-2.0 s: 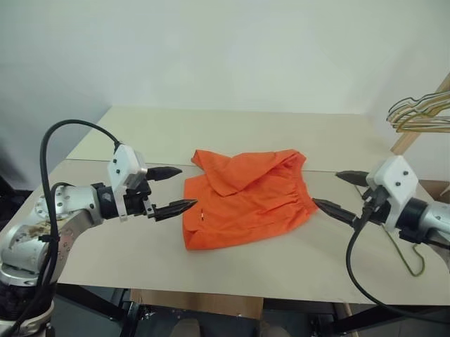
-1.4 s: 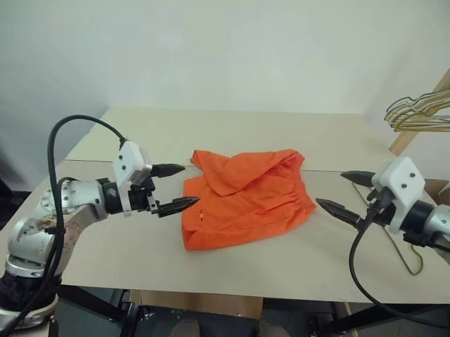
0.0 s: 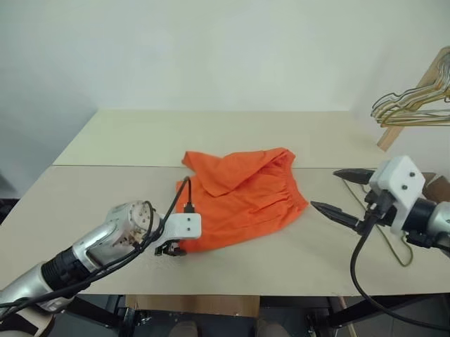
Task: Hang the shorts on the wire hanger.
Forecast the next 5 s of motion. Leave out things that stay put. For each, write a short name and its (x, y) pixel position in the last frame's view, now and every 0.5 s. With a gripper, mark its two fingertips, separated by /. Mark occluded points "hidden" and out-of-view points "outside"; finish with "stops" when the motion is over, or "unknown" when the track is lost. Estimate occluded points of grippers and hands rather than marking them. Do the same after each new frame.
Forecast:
orange shorts: (236, 199) (236, 198) (238, 192) (236, 194) (233, 195) (228, 203) (226, 180) (238, 25) (227, 137) (214, 199) (215, 219)
green wire hanger: (386, 216) (382, 213) (382, 213) (384, 214) (385, 215) (386, 216) (382, 213) (389, 211) (376, 205) (369, 206) (376, 213)
left gripper: (187, 230)/(187, 253) (187, 240)/(187, 243) (179, 218)/(179, 220) (175, 222)/(175, 225) (170, 226)/(170, 229) (158, 239)/(158, 242) (174, 150)/(174, 152) outside (168, 149)/(169, 152) (152, 257)/(152, 261) (157, 291)/(157, 295)
right gripper: (333, 173)/(310, 202) (327, 176)/(306, 206) (298, 197)/(295, 227) (296, 203)/(294, 223) (294, 209)/(293, 219) (293, 220)/(294, 225) (275, 140)/(275, 143) outside (284, 131)/(284, 135) (275, 200)/(278, 204) (288, 220)/(291, 226)

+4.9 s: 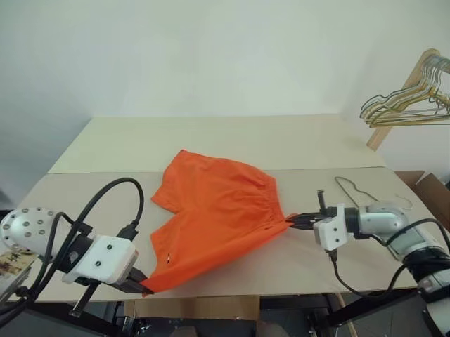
orange shorts: (214, 218) (222, 223) (226, 232) (230, 237) (230, 238) (231, 238) (230, 237) (228, 237) (228, 237) (228, 237) (222, 237)
green wire hanger: (376, 213) (376, 213) (376, 213) (386, 217) (386, 216) (388, 215) (387, 214) (378, 214) (361, 183) (311, 122) (285, 135)
left gripper: (154, 290)/(153, 293) (170, 296)/(169, 300) (167, 280)/(154, 309) (169, 205)/(165, 233) (220, 176)/(222, 203) (229, 178)/(231, 205) (227, 181)/(229, 209) (224, 185)/(227, 211) (220, 166)/(225, 191) (207, 129)/(218, 146) (218, 150)/(225, 172)
right gripper: (285, 220)/(288, 225) (299, 223)/(303, 229) (306, 235)/(312, 255) (332, 202)/(324, 223) (366, 213)/(362, 221) (381, 236)/(379, 240) (385, 246)/(384, 250) (390, 248)/(388, 251) (379, 222)/(379, 226) (351, 159)/(350, 163) (335, 147)/(333, 151)

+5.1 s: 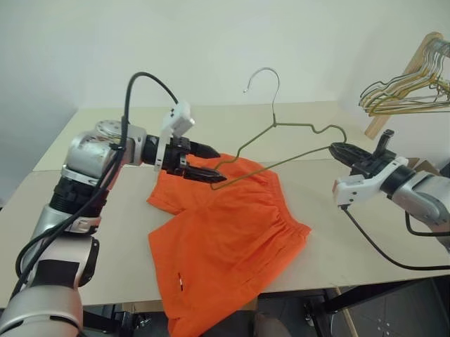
orange shorts: (220, 237) (218, 237) (218, 237) (219, 237) (222, 236) (226, 235) stops
green wire hanger: (278, 138) (270, 132) (267, 130) (267, 137) (268, 154) (268, 171) (269, 174) (270, 170) (295, 170) (364, 175) (372, 219)
left gripper: (221, 156)/(227, 179) (230, 171)/(234, 189) (228, 179)/(229, 183) (227, 180)/(227, 184) (222, 182)/(222, 186) (218, 185)/(217, 188) (217, 184)/(216, 188) (217, 180)/(215, 189) (216, 173)/(211, 200) (205, 174)/(201, 209) (217, 178)/(210, 217)
right gripper: (331, 144)/(329, 148) (326, 138)/(324, 143) (323, 133)/(320, 142) (317, 135)/(312, 155) (313, 156)/(307, 179) (309, 176)/(303, 203) (306, 189)/(300, 212) (304, 204)/(302, 207) (317, 216)/(315, 220) (357, 234)/(356, 237) (369, 273)/(368, 276)

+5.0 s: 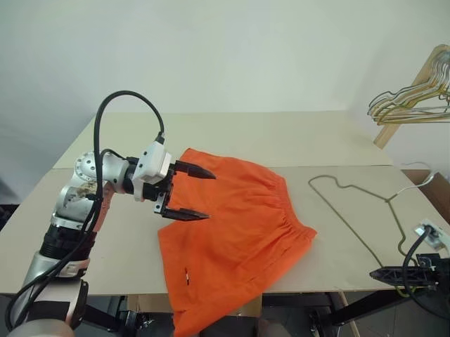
green wire hanger: (373, 218) (355, 229) (360, 225) (357, 227) (361, 235) (359, 232) (352, 229) (339, 223) (326, 217) (316, 213) (310, 212)
left gripper: (217, 178)/(210, 217) (216, 176)/(211, 216) (213, 174)/(209, 214) (211, 175)/(207, 215) (209, 175)/(206, 214) (210, 178)/(207, 218) (206, 179)/(203, 219) (204, 179)/(201, 220) (201, 180)/(199, 220) (197, 180)/(195, 220) (196, 183)/(195, 224)
right gripper: (370, 272)/(369, 275) (357, 282)/(356, 285) (362, 278)/(361, 280) (361, 279)/(360, 282) (369, 289)/(368, 292) (371, 288)/(370, 291) (361, 278)/(361, 281) (346, 270)/(345, 273) (330, 262)/(330, 265) (316, 256)/(316, 260) (316, 256)/(316, 259)

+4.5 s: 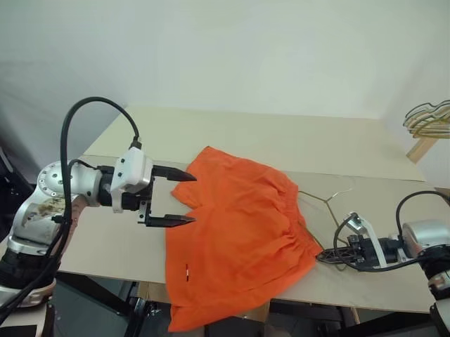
orange shorts: (236, 237) (230, 237) (224, 237) (223, 236) (223, 232) (217, 229) (208, 238) (204, 242) (203, 244) stops
green wire hanger: (316, 213) (310, 212) (305, 210) (300, 204) (297, 197) (280, 173) (264, 182) (260, 189) (259, 192) (256, 195) (252, 192)
left gripper: (197, 180)/(195, 220) (196, 183)/(195, 224) (195, 187)/(194, 228) (195, 186)/(193, 227) (194, 180)/(193, 222) (185, 134)/(185, 175) (201, 131)/(188, 168) (217, 162)/(198, 195) (214, 180)/(202, 204) (208, 195)/(206, 199) (205, 195)/(203, 198)
right gripper: (316, 256)/(316, 260) (316, 256)/(316, 259) (315, 256)/(315, 259) (309, 249)/(309, 252) (301, 239)/(301, 243) (291, 223)/(292, 227) (287, 229)/(287, 232) (286, 233)/(286, 237) (287, 235)/(287, 238) (287, 232)/(286, 239) (285, 228)/(281, 239)

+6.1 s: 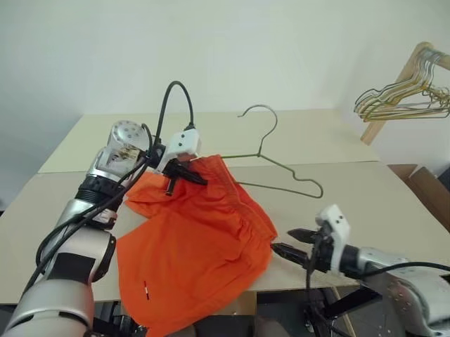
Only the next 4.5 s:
orange shorts: (193, 240) (196, 240) (204, 240) (224, 242) (231, 244) (236, 244) stops
green wire hanger: (255, 163) (252, 161) (246, 165) (233, 180) (231, 196) (238, 190) (242, 193) (241, 193) (239, 192) (238, 191)
left gripper: (208, 181)/(207, 185) (206, 181)/(205, 185) (202, 184)/(201, 188) (191, 194)/(189, 197) (186, 200)/(185, 203) (195, 197)/(194, 199) (200, 200)/(198, 202) (199, 200)/(197, 203) (196, 199)/(195, 202) (195, 199)/(193, 202)
right gripper: (287, 232)/(271, 246) (269, 232)/(257, 240) (268, 232)/(267, 234) (289, 222)/(288, 225) (293, 220)/(292, 223) (301, 207)/(289, 225) (306, 194)/(297, 214) (312, 193)/(303, 213) (303, 200)/(291, 223) (305, 200)/(289, 230)

